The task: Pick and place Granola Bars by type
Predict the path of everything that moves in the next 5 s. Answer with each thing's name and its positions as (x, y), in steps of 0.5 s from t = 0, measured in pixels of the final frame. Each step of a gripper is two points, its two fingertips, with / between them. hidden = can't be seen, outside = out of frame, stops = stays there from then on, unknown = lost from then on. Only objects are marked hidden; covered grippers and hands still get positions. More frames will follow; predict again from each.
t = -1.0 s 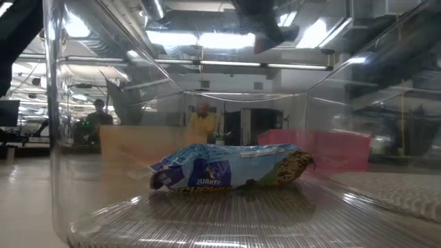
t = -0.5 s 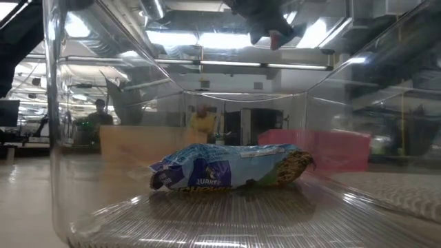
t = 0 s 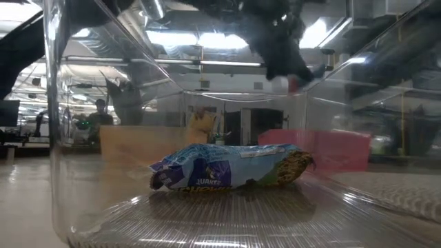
red granola bar: (293, 83) (293, 114) hidden hidden hidden hidden hidden hidden hidden hidden hidden
robot's left gripper: (309, 81)/(310, 80) (309, 112)/(310, 111) (305, 143)/(306, 143) (303, 139)/(309, 136) (299, 67)/(305, 56) outside outside (139, 11)/(134, 0) (123, 40)/(121, 30) (119, 61)/(107, 53) (114, 54)/(99, 46)

